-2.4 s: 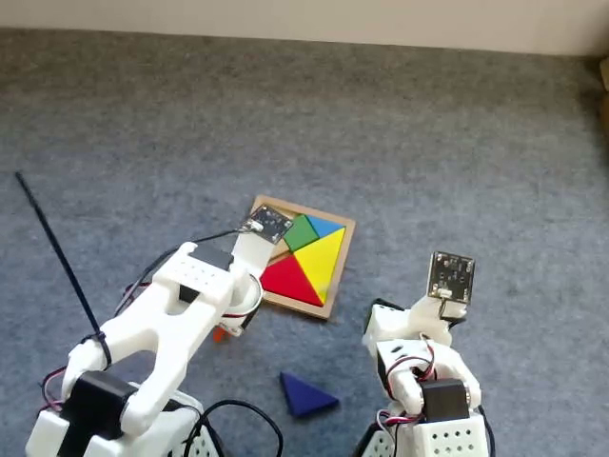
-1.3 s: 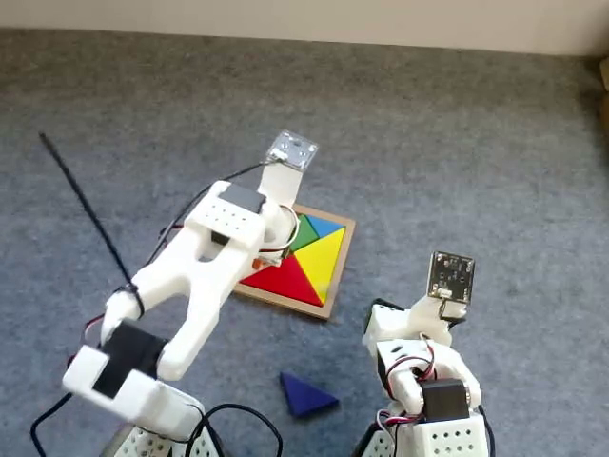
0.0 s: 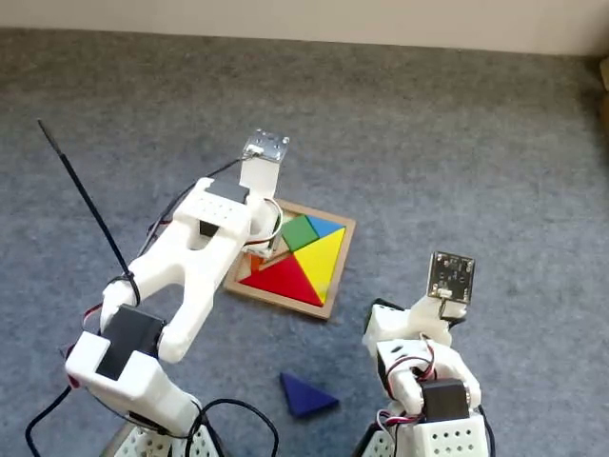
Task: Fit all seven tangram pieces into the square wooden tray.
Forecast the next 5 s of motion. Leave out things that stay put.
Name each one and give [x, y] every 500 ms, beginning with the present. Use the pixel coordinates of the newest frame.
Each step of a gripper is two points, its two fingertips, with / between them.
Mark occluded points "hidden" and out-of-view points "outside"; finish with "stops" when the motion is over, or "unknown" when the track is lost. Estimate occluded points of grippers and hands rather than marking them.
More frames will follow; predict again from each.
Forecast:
left gripper: [249, 244]/[268, 249] [242, 238]/[257, 241] [239, 235]/[253, 238] [244, 237]/[258, 240] [257, 241]/[269, 245] [256, 238]/[269, 241] [257, 241]/[269, 245] [256, 244]/[267, 249] [254, 243]/[266, 247] [257, 241]/[269, 245] [259, 239]/[271, 243]

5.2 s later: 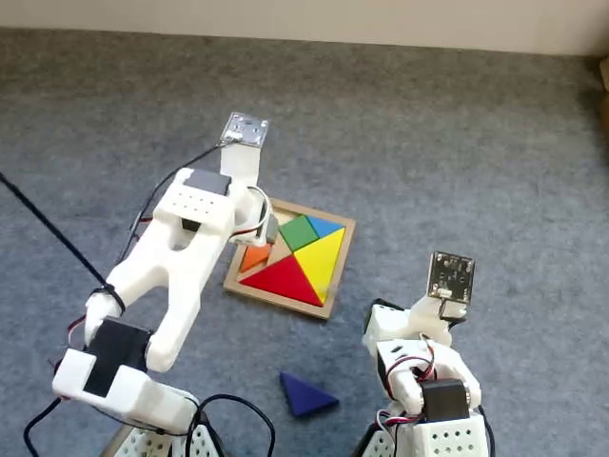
purple triangle piece: [304, 396] [304, 396] [304, 396] [304, 396] [304, 396] [304, 396] [304, 393] [310, 385] [312, 372] [289, 360] [252, 351]
left gripper: [260, 238]/[272, 243] [248, 247]/[259, 251] [244, 263]/[255, 268] [262, 291]/[276, 296] [289, 361]/[303, 367] [296, 404]/[308, 414] [288, 404]/[300, 414] [293, 395]/[305, 403] [302, 383]/[314, 390] [291, 368]/[303, 374] [261, 354]/[273, 360]

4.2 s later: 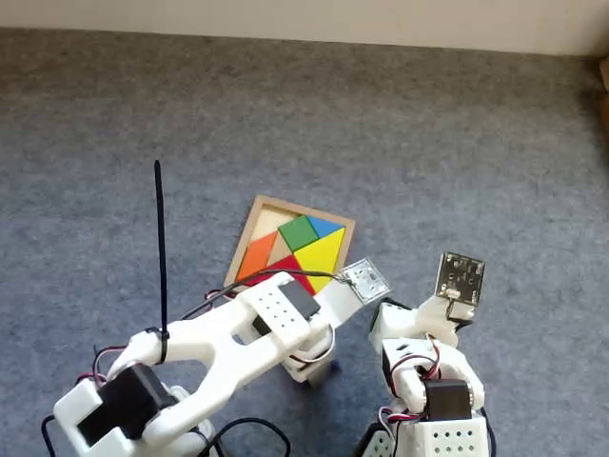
purple triangle piece: [311, 366] [274, 357] [237, 347] [215, 341] [217, 330] [217, 330] [217, 330] hidden [211, 326] [208, 326] [205, 325]
left gripper: [304, 377]/[316, 384] [283, 362]/[294, 368] [247, 349]/[259, 354] [222, 347]/[235, 353] [216, 361]/[230, 369] [215, 367]/[229, 375] [214, 362]/[229, 371] [210, 358]/[225, 368] [203, 349]/[220, 358] [196, 333]/[223, 345] [190, 317]/[226, 331]

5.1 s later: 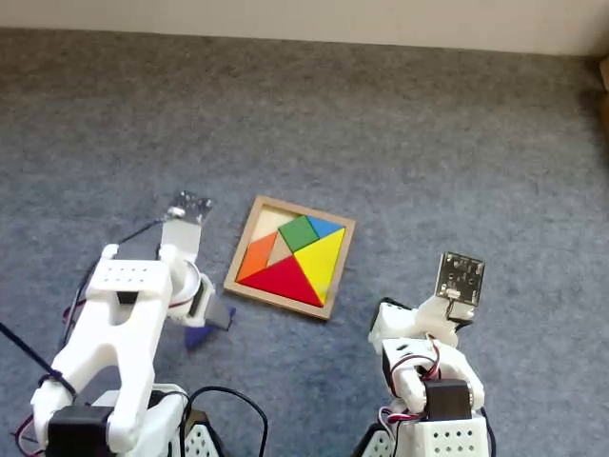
purple triangle piece: [205, 325] [205, 325] [205, 325] [208, 324] [208, 301] [208, 279] [226, 258] [249, 238] [267, 222] stops
left gripper: [188, 314]/[226, 328] [181, 308]/[235, 332] [183, 312]/[234, 340] [193, 310]/[226, 333] [193, 288]/[221, 311] [192, 266]/[217, 288] [212, 246]/[237, 269] [237, 226]/[263, 251] [253, 209]/[279, 234] [235, 201]/[260, 222] [234, 202]/[258, 222]

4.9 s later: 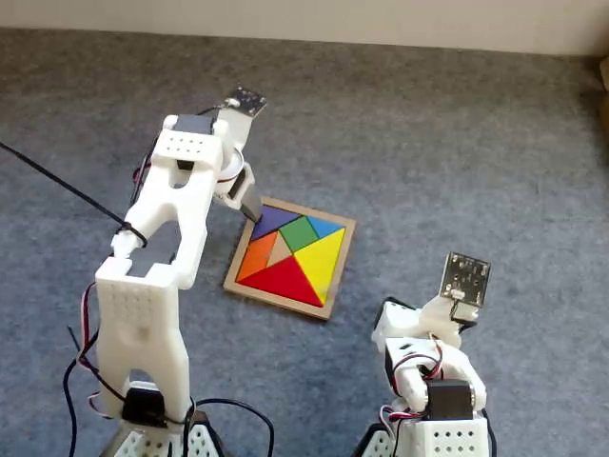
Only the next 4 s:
left gripper: [234, 202]/[258, 222] [234, 202]/[258, 222] [221, 207]/[241, 220] [208, 211]/[224, 219] [194, 212]/[207, 215] [180, 210]/[189, 210] [168, 218]/[175, 217] [167, 268]/[177, 268] [167, 318]/[178, 320]

